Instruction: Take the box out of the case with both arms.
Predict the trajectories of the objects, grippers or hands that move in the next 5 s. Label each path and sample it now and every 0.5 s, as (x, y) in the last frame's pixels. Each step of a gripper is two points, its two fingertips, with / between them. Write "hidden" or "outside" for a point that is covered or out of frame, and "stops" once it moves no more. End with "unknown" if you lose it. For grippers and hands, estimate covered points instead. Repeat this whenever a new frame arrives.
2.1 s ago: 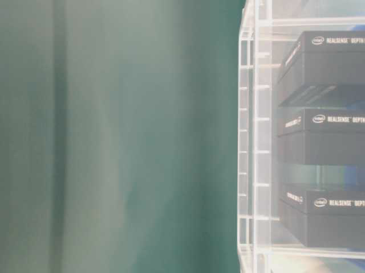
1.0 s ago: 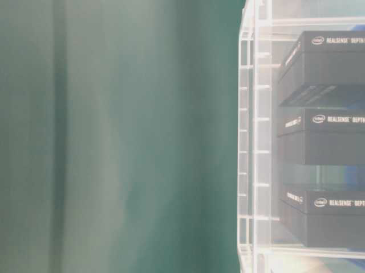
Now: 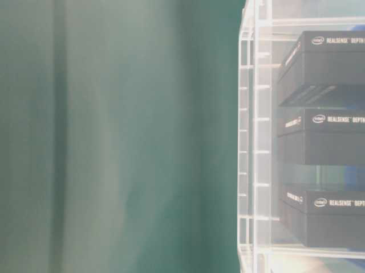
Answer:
left gripper: outside outside outside outside outside outside outside outside (157, 239)/(161, 272) (162, 223)/(167, 261) (169, 202)/(175, 245)
right gripper: outside outside outside outside outside outside outside outside (187, 46)/(194, 0) (187, 63)/(194, 18) (187, 87)/(195, 42)

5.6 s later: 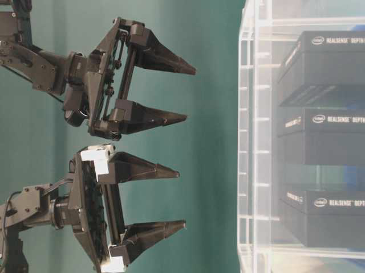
left gripper: (179, 175)/(185, 224) (184, 173)/(189, 223) (183, 173)/(189, 222) (183, 173)/(189, 222) (183, 172)/(189, 221) (183, 172)/(189, 221) (196, 173)/(201, 221) (230, 176)/(235, 225) (268, 183)/(269, 231) (287, 185)/(289, 234) (289, 179)/(293, 228)
right gripper: (187, 118)/(196, 72) (187, 117)/(196, 71) (187, 117)/(196, 71) (187, 117)/(196, 71) (187, 117)/(196, 71) (188, 116)/(196, 70) (200, 112)/(208, 66) (234, 105)/(239, 57) (267, 105)/(271, 57) (286, 105)/(290, 58) (291, 106)/(296, 58)

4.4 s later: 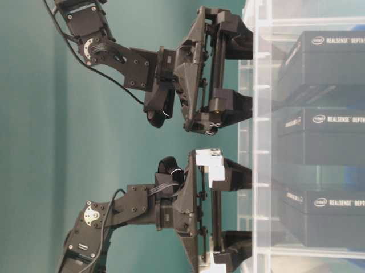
black RealSense box: (330, 68) (330, 70) (330, 71) (330, 69) (330, 65) (324, 66) (282, 71) (194, 75) (156, 88) (145, 88) (144, 88)
black RealSense box: (332, 215) (332, 213) (332, 212) (332, 213) (332, 214) (326, 214) (286, 211) (203, 201) (153, 191) (136, 194) (136, 195)
left gripper: (287, 187)/(287, 235) (289, 180)/(292, 229) (290, 177)/(294, 227) (291, 180)/(294, 229) (292, 183)/(294, 230) (286, 182)/(287, 229) (243, 178)/(243, 225) (172, 171)/(170, 218) (118, 167)/(120, 213) (103, 169)/(102, 217) (103, 169)/(102, 218)
right gripper: (285, 105)/(289, 57) (290, 105)/(295, 58) (293, 106)/(298, 59) (293, 104)/(297, 58) (293, 97)/(297, 52) (287, 98)/(290, 53) (245, 103)/(247, 59) (176, 106)/(177, 62) (122, 113)/(128, 70) (110, 112)/(118, 70) (109, 112)/(116, 70)

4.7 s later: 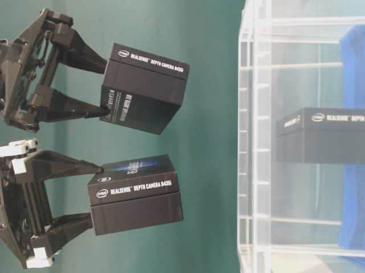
black RealSense box: (144, 88) (144, 88) (144, 88) (144, 88) (144, 88) (140, 86) (117, 62) (88, 18) (77, 0) stops
black RealSense box: (135, 195) (136, 195) (136, 195) (136, 195) (136, 195) (131, 197) (101, 219) (77, 248) (68, 261) (72, 260) (74, 258)
left gripper: (103, 169)/(102, 218) (103, 169)/(103, 218) (103, 169)/(103, 218) (103, 169)/(103, 218) (103, 169)/(103, 218) (98, 169)/(95, 220) (67, 177)/(50, 238) (19, 210)/(12, 263) (0, 226)/(0, 272) (1, 225)/(0, 272) (1, 222)/(0, 272)
right gripper: (109, 112)/(116, 70) (109, 112)/(116, 70) (109, 112)/(116, 70) (109, 112)/(116, 70) (109, 112)/(116, 70) (103, 113)/(109, 69) (75, 99)/(73, 39) (38, 57)/(26, 10) (24, 39)/(9, 0) stops

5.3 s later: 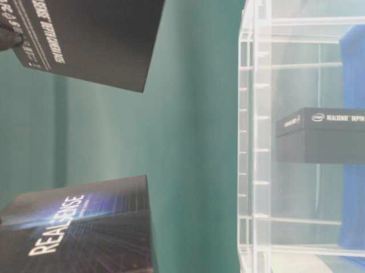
black RealSense box: (77, 0) (111, 1) (236, 9) (348, 17) hidden hidden hidden hidden hidden hidden hidden
black RealSense box: (74, 258) (112, 259) (165, 262) hidden hidden hidden hidden hidden hidden hidden hidden
left gripper: (2, 221)/(0, 272) (36, 219)/(27, 272) (175, 239)/(169, 272) (331, 271)/(338, 272) (364, 269)/(364, 272) (364, 265)/(364, 272) (364, 259)/(364, 272) (349, 261)/(349, 272) (257, 266)/(253, 272) (164, 270)/(158, 272) (106, 272)/(97, 272)
right gripper: (24, 39)/(9, 0) (51, 40)/(38, 0) (177, 45)/(177, 0) (329, 45)/(338, 0) (364, 43)/(364, 0) (364, 52)/(364, 0) (364, 55)/(364, 0) (351, 53)/(351, 0) (271, 34)/(272, 0) (191, 14)/(193, 0) (140, 2)/(143, 0)

